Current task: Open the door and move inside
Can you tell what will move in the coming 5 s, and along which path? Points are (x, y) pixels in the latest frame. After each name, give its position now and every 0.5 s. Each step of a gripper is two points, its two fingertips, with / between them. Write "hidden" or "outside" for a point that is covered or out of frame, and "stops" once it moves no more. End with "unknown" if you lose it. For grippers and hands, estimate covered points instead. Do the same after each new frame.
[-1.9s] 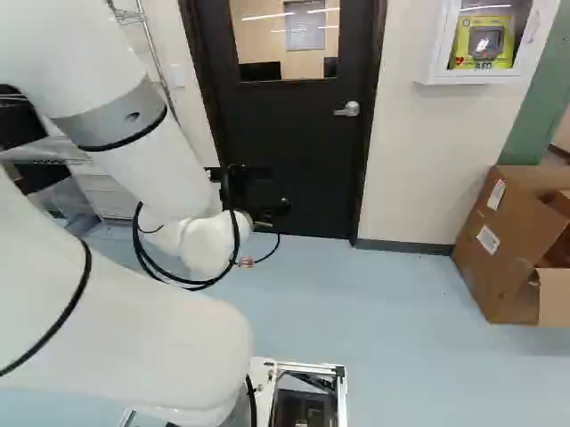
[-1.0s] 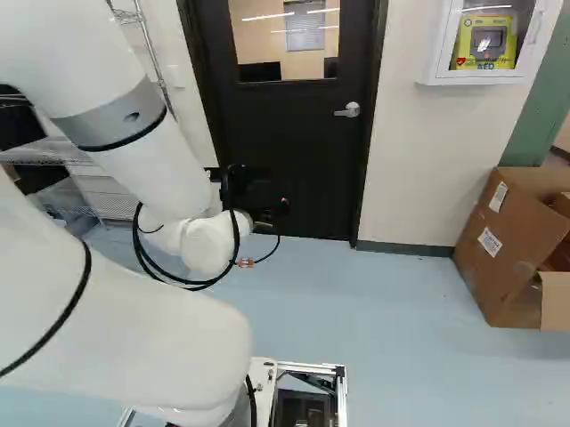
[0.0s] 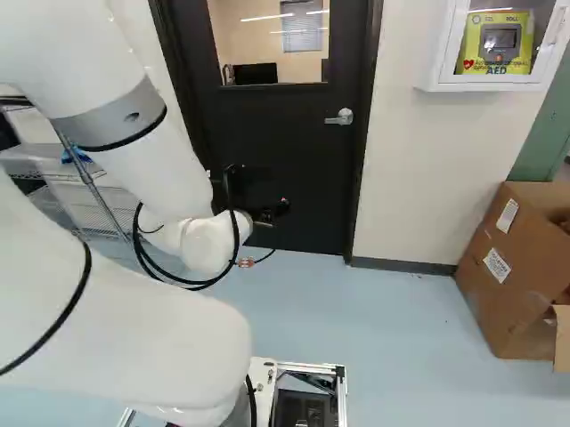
black door with window: (273, 124) (267, 127) (246, 132) (226, 136) (216, 141) stops
black robot gripper: (281, 198)/(288, 201) (281, 198)/(288, 201) (281, 198)/(288, 201) (281, 198)/(288, 201) (281, 198)/(288, 201) (282, 196)/(288, 199) (282, 184)/(289, 187) (283, 170)/(289, 173) (283, 157)/(289, 159) (283, 145)/(289, 148) (284, 139)/(291, 141)

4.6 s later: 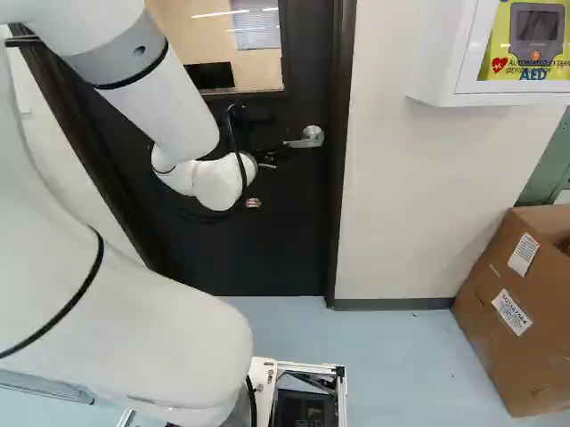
black robot gripper: (283, 143)/(289, 146) (285, 138)/(291, 140) (286, 132)/(292, 135) (288, 134)/(294, 136) (289, 141)/(295, 144) (289, 151)/(296, 154) (290, 160)/(296, 162) (289, 165)/(295, 168) (290, 162)/(297, 165) (290, 151)/(297, 154) (291, 142)/(297, 145)

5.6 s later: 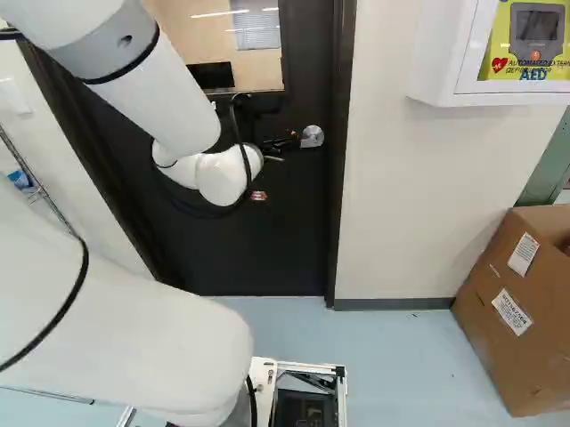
black robot gripper: (291, 132)/(297, 134) (297, 130)/(304, 133) (300, 130)/(306, 133) (300, 137)/(306, 140) (302, 147)/(308, 150) (304, 157)/(310, 160) (307, 159)/(313, 162) (310, 160)/(316, 163) (306, 156)/(310, 159) (301, 152)/(305, 155) (296, 148)/(300, 151)

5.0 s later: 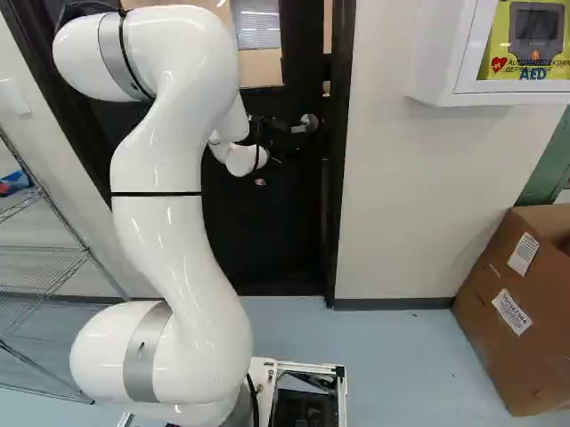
black door with window: (214, 133) (212, 132) (211, 131) (211, 131) (211, 131) (211, 131) (210, 130) (205, 128) (200, 126) stops
black robot gripper: (296, 148)/(300, 151) (292, 145)/(297, 149) (291, 145)/(296, 149) (284, 147)/(289, 151) (270, 150)/(275, 152) (259, 150)/(264, 151) (252, 147)/(257, 149) (247, 146)/(252, 148) (248, 146)/(253, 148) (254, 148)/(259, 149) (260, 150)/(265, 152)

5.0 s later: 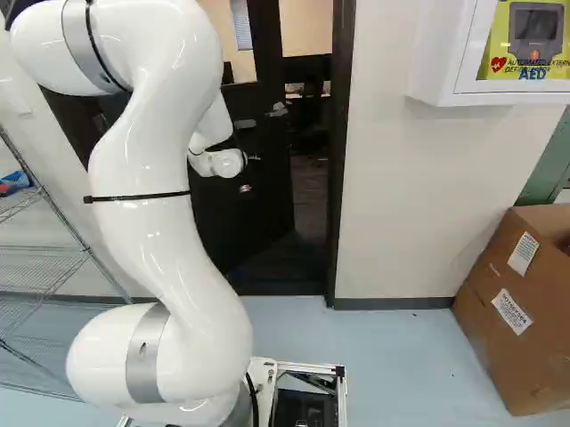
black door with window: (196, 125) (196, 125) (196, 125) (196, 125) (196, 125) (196, 125) (199, 125) (202, 125) (223, 128) (243, 130) (253, 133)
black robot gripper: (260, 150)/(265, 152) (266, 154)/(272, 157) (271, 158)/(276, 161) (276, 164)/(281, 166) (279, 167)/(285, 170) (282, 171)/(288, 174) stops

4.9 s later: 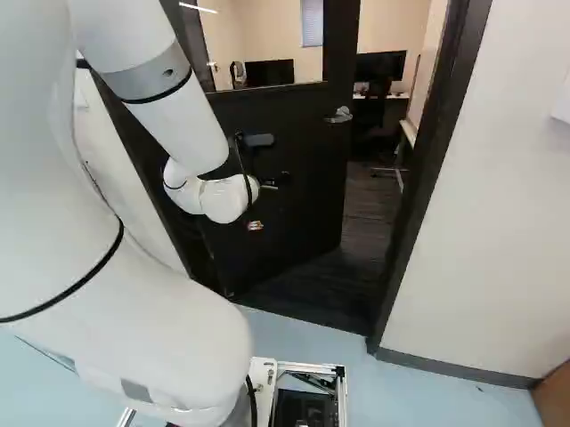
black door with window: (254, 133) (251, 136) (247, 141) (243, 144) (242, 148) (242, 149) (242, 149) (242, 149) (242, 149) (233, 146) (221, 143)

